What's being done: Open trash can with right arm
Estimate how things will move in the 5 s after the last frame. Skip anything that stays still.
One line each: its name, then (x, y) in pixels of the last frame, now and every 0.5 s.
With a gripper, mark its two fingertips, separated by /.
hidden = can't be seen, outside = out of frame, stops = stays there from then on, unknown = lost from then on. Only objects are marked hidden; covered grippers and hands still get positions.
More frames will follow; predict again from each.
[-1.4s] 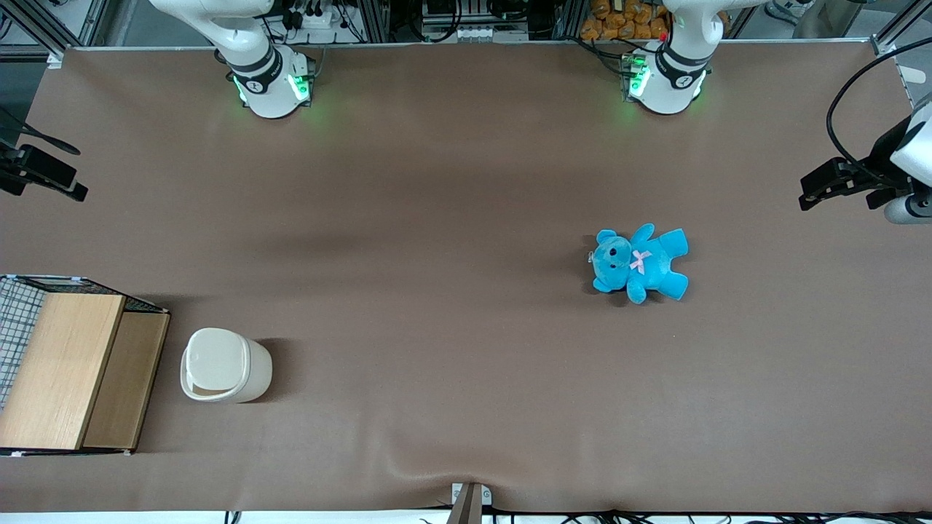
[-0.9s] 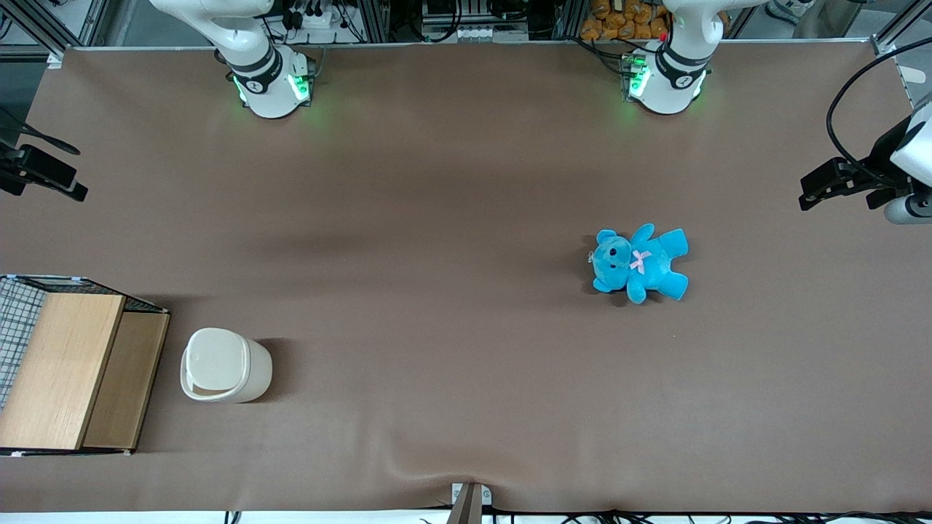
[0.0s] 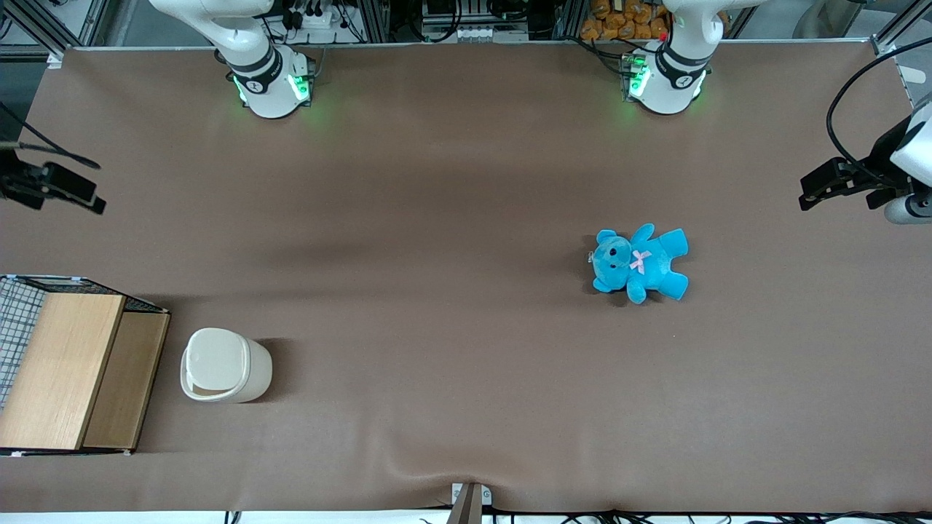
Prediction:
gripper: (49, 207)/(104, 211) (106, 250)/(132, 251) (148, 290)/(149, 290) (165, 325)/(166, 325) (190, 352)/(191, 352) (198, 363)/(199, 363) (196, 364)/(196, 364) (192, 364)/(193, 364) (188, 371)/(188, 371) stops

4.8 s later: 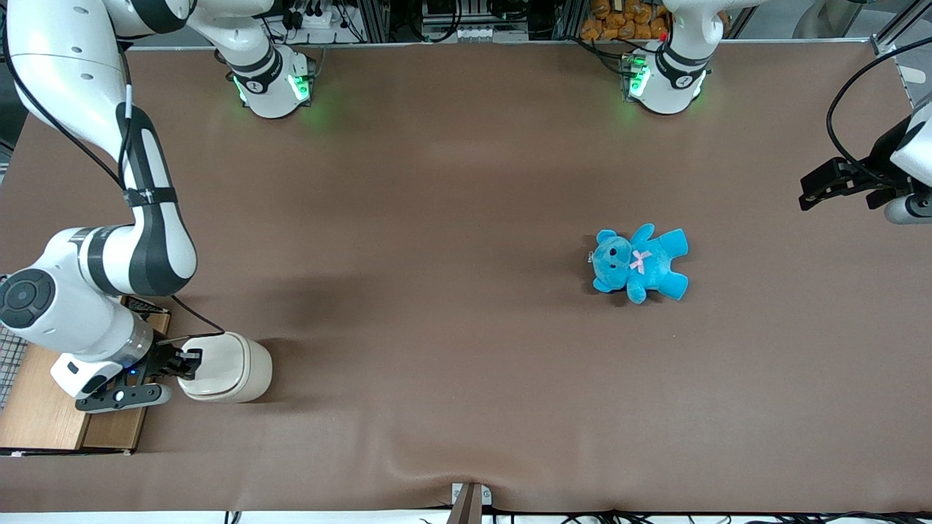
gripper: (192, 375)/(192, 375) (191, 374)/(191, 374) (193, 371)/(193, 371) (193, 377)/(194, 377) (192, 371)/(193, 371) (158, 360)/(181, 357) (110, 321)/(161, 315) (68, 272)/(123, 268) (42, 226)/(100, 225) (37, 189)/(95, 189) (28, 188)/(86, 189)

